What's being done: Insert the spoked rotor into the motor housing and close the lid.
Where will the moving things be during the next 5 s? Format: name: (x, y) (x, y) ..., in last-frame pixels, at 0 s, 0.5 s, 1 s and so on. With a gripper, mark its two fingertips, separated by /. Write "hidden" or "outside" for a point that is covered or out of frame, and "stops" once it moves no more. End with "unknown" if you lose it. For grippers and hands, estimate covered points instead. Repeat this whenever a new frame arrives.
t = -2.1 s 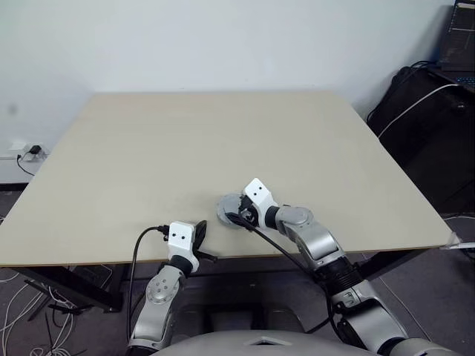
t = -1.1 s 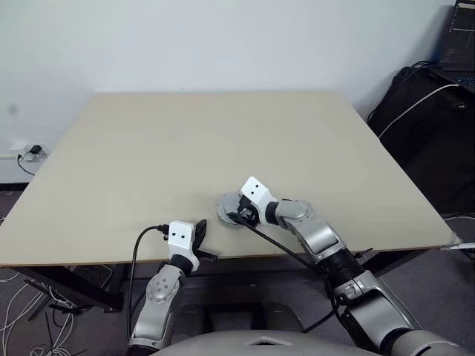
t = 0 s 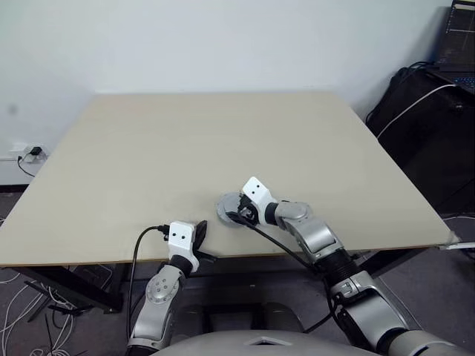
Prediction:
gray round lid: (232, 205) (233, 206) (234, 206) (235, 207) (235, 207) (238, 208) (240, 208) (242, 209) (240, 209) stops
gray motor housing: (233, 211) (234, 211) (235, 211) (235, 211) (236, 211) (238, 213) (240, 214) (242, 214) (240, 215) stops
left gripper: (199, 222)/(206, 220) (203, 211)/(209, 211) (211, 199)/(215, 200) (217, 198)/(221, 200) (224, 197)/(228, 200) (226, 199)/(230, 202) (227, 201)/(231, 204) (229, 202)/(233, 205) (227, 202)/(231, 205) (223, 202)/(226, 205) (223, 202)/(226, 205)
right gripper: (226, 213)/(242, 194) (227, 214)/(243, 195) (228, 214)/(243, 195) (228, 214)/(243, 195) (228, 214)/(243, 195) (232, 211)/(246, 200) (237, 207)/(248, 206) (241, 202)/(250, 213) (240, 203)/(252, 215) (240, 199)/(250, 214) (241, 208)/(248, 216)

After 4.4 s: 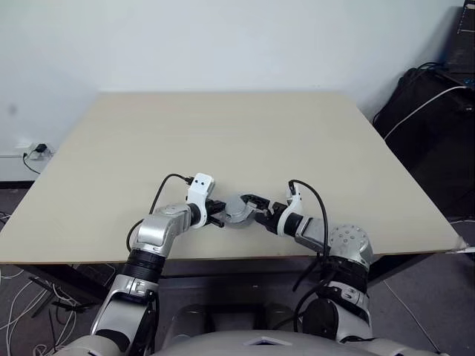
gray round lid: (239, 208) (237, 208) (237, 208) (230, 209) (232, 188) (220, 177) (215, 186) (204, 206) (204, 209) (204, 210) (197, 188)
gray motor housing: (239, 213) (237, 214) (237, 213) (230, 215) (232, 194) (220, 182) (215, 191) (204, 211) (204, 214) (204, 214) (197, 193)
left gripper: (223, 202)/(226, 205) (223, 202)/(226, 205) (222, 202)/(226, 205) (197, 178)/(203, 178) (198, 208)/(197, 214) (199, 207)/(200, 214) (200, 202)/(203, 215) (201, 199)/(203, 214) (203, 202)/(204, 214) (204, 203)/(205, 214) (197, 182)/(197, 193)
right gripper: (240, 197)/(250, 214) (240, 207)/(248, 215) (243, 211)/(249, 218) (238, 214)/(245, 222) (242, 194)/(245, 202) (233, 182)/(237, 192) (228, 190)/(232, 200) (218, 208)/(223, 217) (218, 211)/(223, 220) (217, 205)/(224, 216) (226, 214)/(239, 210)

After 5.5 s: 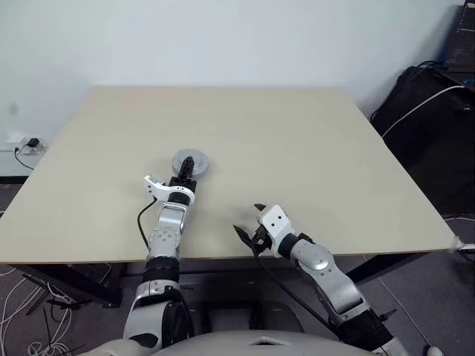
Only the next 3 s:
gray round lid: (190, 162) (189, 168) (187, 176) (188, 179) stops
gray motor housing: (190, 166) (189, 172) (187, 180) (188, 184) stops
left gripper: (190, 156)/(191, 167) (189, 162)/(190, 173) (188, 162)/(188, 180) (171, 201)/(193, 205) (161, 215)/(190, 212) (157, 210)/(188, 208) (154, 205)/(186, 203)
right gripper: (233, 225)/(254, 205) (233, 223)/(255, 202) (232, 222)/(252, 202) (240, 216)/(264, 202) (252, 210)/(279, 201) (264, 207)/(292, 202) (276, 204)/(306, 202)

